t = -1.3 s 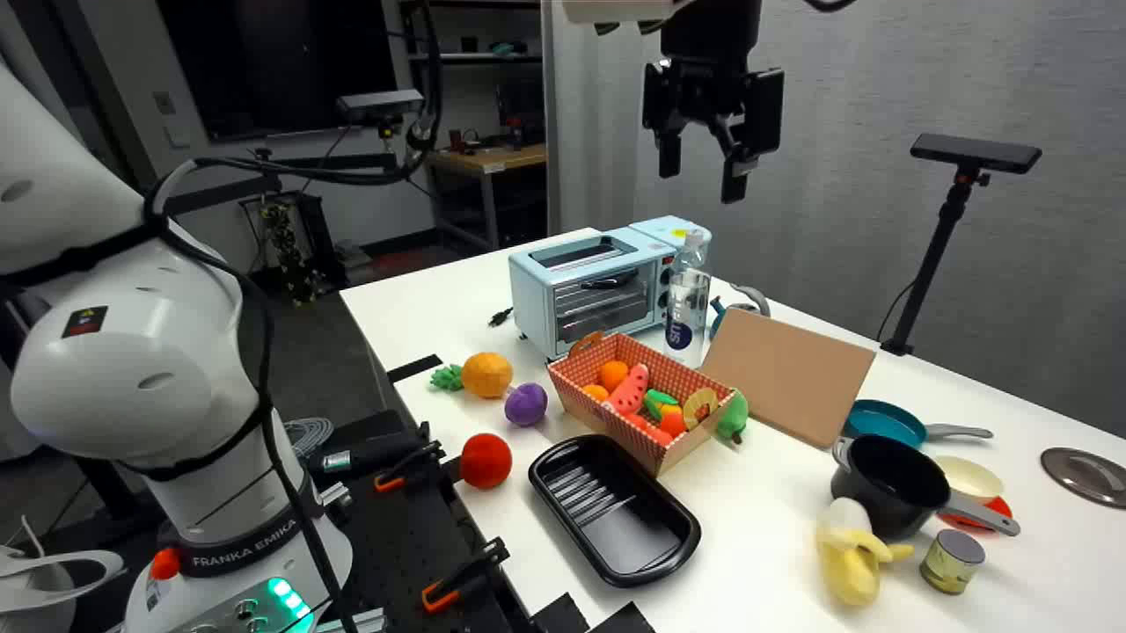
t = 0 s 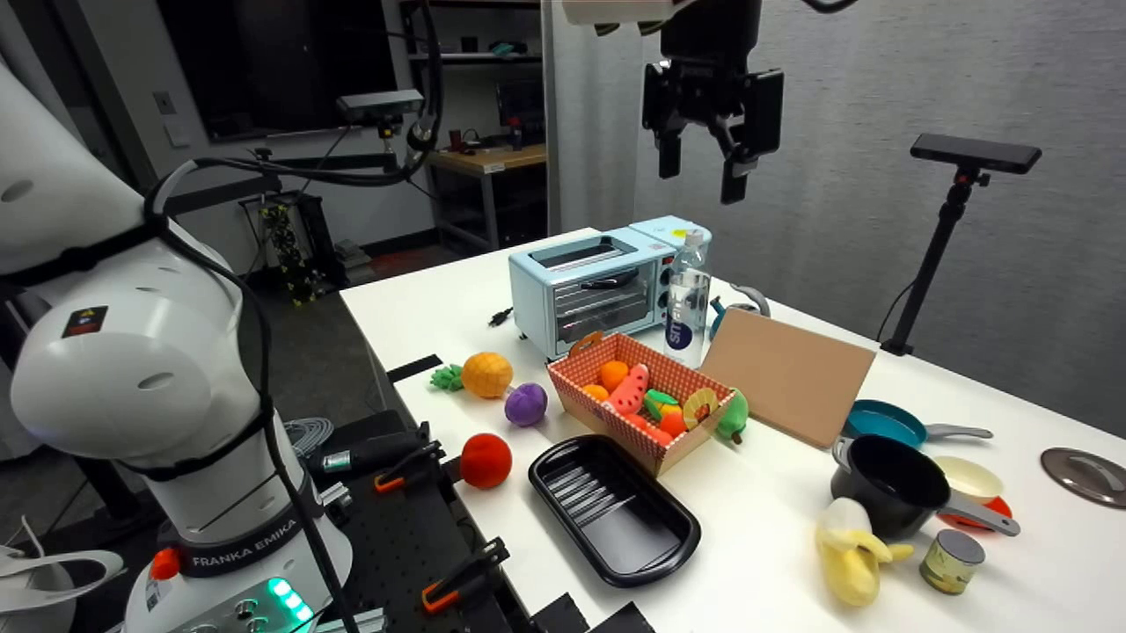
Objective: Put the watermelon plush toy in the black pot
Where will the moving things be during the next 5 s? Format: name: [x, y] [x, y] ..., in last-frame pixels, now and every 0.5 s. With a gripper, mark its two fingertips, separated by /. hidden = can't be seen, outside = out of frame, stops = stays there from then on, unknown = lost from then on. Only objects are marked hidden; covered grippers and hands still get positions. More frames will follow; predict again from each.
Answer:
gripper: [733, 201]/[674, 179] [733, 201]/[674, 179] [733, 201]/[674, 179] [727, 203]/[669, 181] [702, 218]/[643, 195] [696, 271]/[634, 248] [690, 349]/[634, 324] [669, 370]/[615, 345] [652, 366]/[600, 346] [671, 373]/[620, 356] [656, 421]/[606, 397]

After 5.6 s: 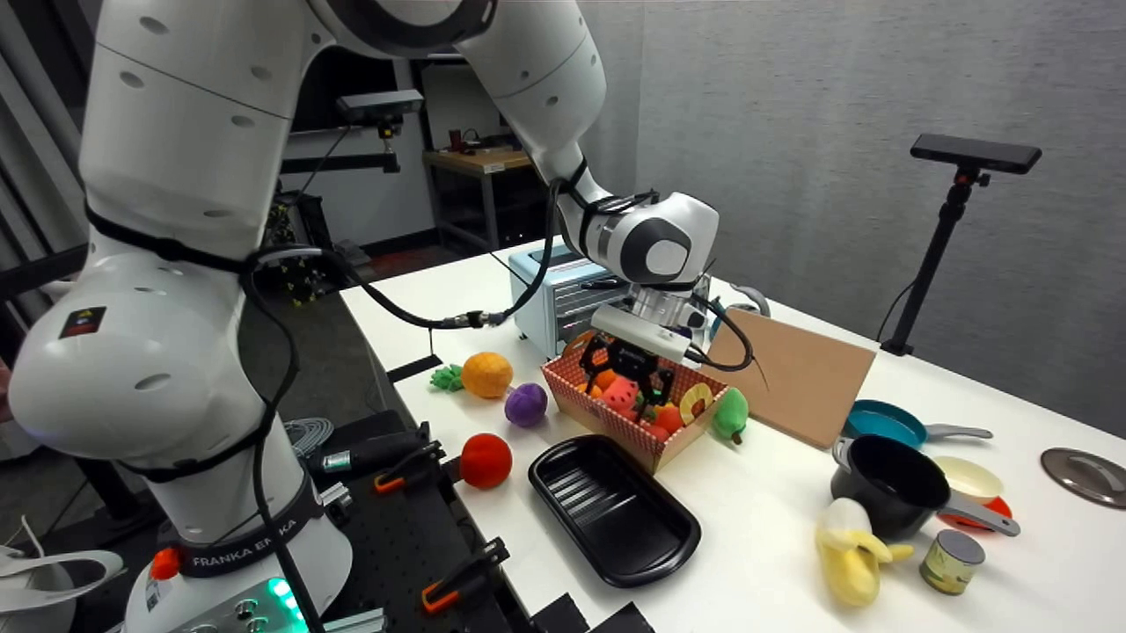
watermelon slice plush toy: [621, 392] [617, 391] [621, 392] [642, 399] [665, 403] [694, 353] [739, 312] [835, 318] [888, 374] [898, 406] [909, 438]
red checkered basket of toy food: [633, 399] [633, 399] [633, 399] [647, 402] [670, 411] stops
green pear plush toy: [730, 415] [730, 415] [730, 415] [736, 415] [751, 420] stops
gripper: [636, 419]/[590, 396] [627, 400]/[582, 381] [635, 413]/[590, 393] [656, 430]/[625, 414] [668, 420]/[660, 416] [695, 374]/[688, 371] [745, 327]/[738, 325] [861, 336]/[852, 333] [900, 396]/[890, 392] [905, 444]/[878, 431] [933, 450]/[865, 418]

